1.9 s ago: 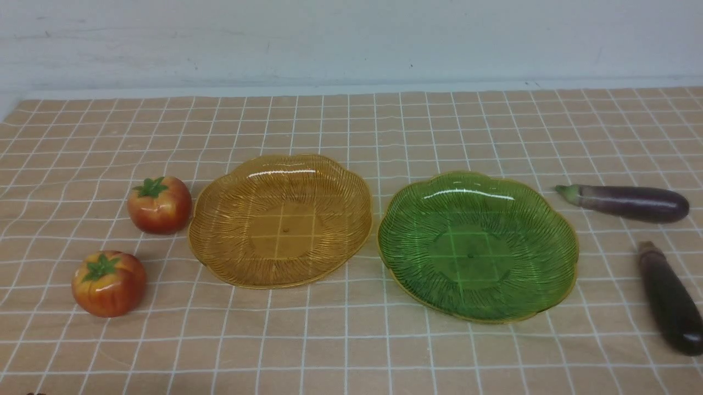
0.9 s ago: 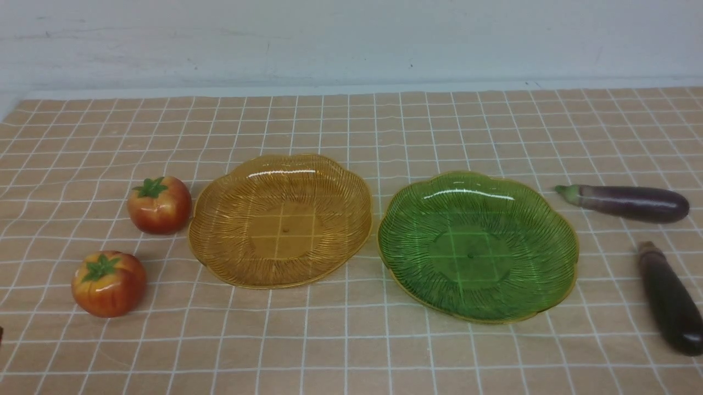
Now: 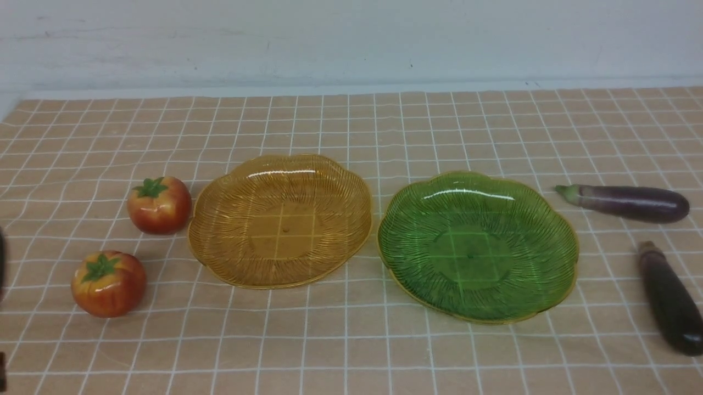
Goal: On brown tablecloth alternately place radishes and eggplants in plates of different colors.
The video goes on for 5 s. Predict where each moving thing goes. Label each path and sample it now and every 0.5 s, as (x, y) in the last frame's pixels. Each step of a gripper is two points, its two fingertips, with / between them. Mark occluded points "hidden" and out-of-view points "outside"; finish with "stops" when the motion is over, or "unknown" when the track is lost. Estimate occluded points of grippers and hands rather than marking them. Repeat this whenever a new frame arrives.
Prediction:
large red-yellow tomato: (109, 283) (109, 283) (109, 283) (109, 283) (105, 281) (113, 275) (166, 249) (263, 248) stops
robot's left gripper: (28, 374)/(28, 374) (106, 296)/(106, 296) (71, 234)/(74, 234) (71, 235)/(127, 236) (83, 259)/(139, 260) (96, 263)/(130, 262) (209, 203)/(240, 204) (248, 229)/(296, 234) (233, 182)/(267, 181) (158, 150)/(159, 150) (136, 169)/(165, 170)
robot's right gripper: outside outside outside outside (700, 281)/(700, 281) (694, 279)/(694, 279) (688, 276)/(688, 276) stops

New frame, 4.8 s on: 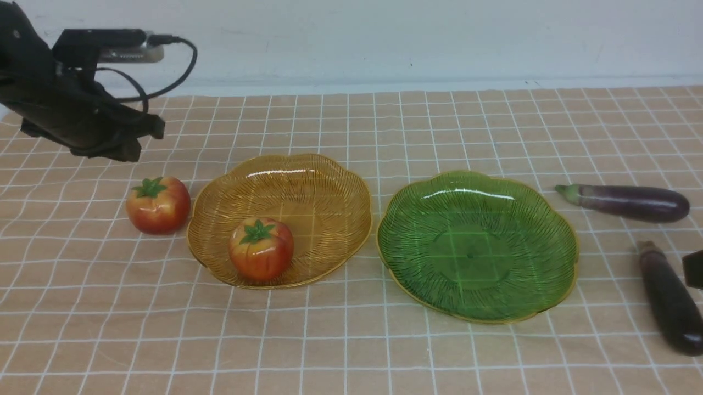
smaller red-yellow tomato: (159, 205) (159, 205) (156, 201) (190, 197) (225, 194) (259, 191) (258, 193) (257, 196) (262, 198) stops
dark eggplant with brown stem: (671, 300) (671, 300) (671, 300) (671, 300) (671, 300) (671, 300) (671, 300) (671, 300) (608, 286) (509, 265) (437, 249)
robot's left gripper: (136, 161)/(149, 161) (132, 174)/(182, 175) (141, 185)/(188, 185) (144, 177)/(175, 177) (251, 141)/(279, 141) (262, 153)/(306, 158) (245, 100)/(245, 100) (202, 232)/(202, 232) (175, 244)/(175, 244) (175, 243)/(175, 243) (175, 252)/(175, 252)
robot's right gripper: (688, 276)/(688, 276) (687, 276)/(688, 276) (687, 276)/(688, 276) (687, 276)/(688, 276) (686, 275)/(686, 275) outside outside (651, 292)/outside (658, 292)/(692, 297) (515, 190)/(542, 193) (458, 219)/(508, 209)

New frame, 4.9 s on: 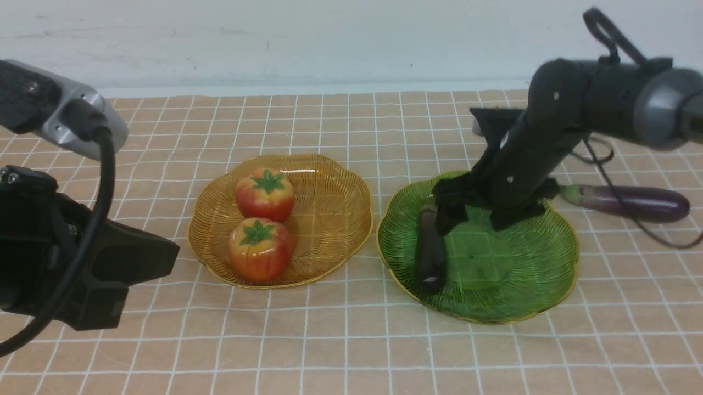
dark eggplant with brown stem: (431, 249) (469, 249) (514, 248) (488, 256) (485, 254) (512, 253) stops
purple eggplant with green stem: (626, 202) (626, 202) (626, 202) (630, 206) (624, 206) (524, 164) (452, 252) (463, 257) (460, 260) (460, 261) (449, 260)
robot's left gripper: (175, 252)/(175, 252) (175, 254)/(175, 254) (175, 265)/(175, 265) (174, 271)/(174, 271) (174, 271)/(174, 271) (174, 274)/(174, 274) (174, 282)/(174, 282) (172, 301)/(172, 301) (172, 301)/(172, 301) (170, 270)/(170, 270) (46, 254)/(46, 254)
robot's right gripper: (436, 239)/(485, 237) (648, 170)/(650, 169) (618, 191)/(644, 178) (603, 212)/(637, 190) (609, 231)/(633, 223) (497, 146)/(526, 152) (413, 245)/(450, 240) (474, 85)/(500, 82) outside outside outside

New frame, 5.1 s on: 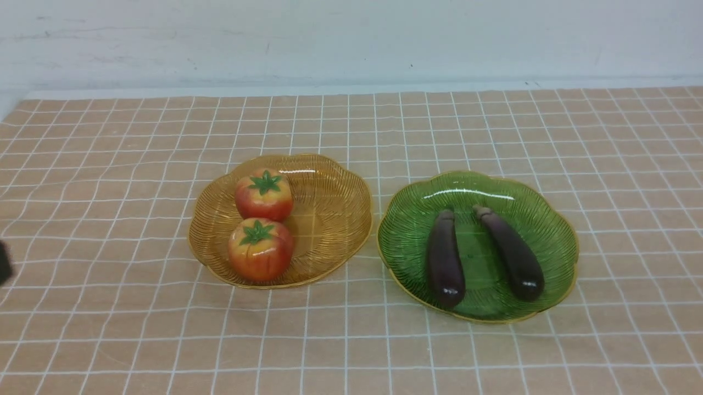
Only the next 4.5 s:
purple eggplant with green stem: (445, 260) (466, 262) (459, 262) (458, 262) (460, 262) (461, 262) (462, 262) (462, 262) (462, 262) (456, 262)
robot's left gripper: (8, 246)/(8, 246) outside outside outside stops

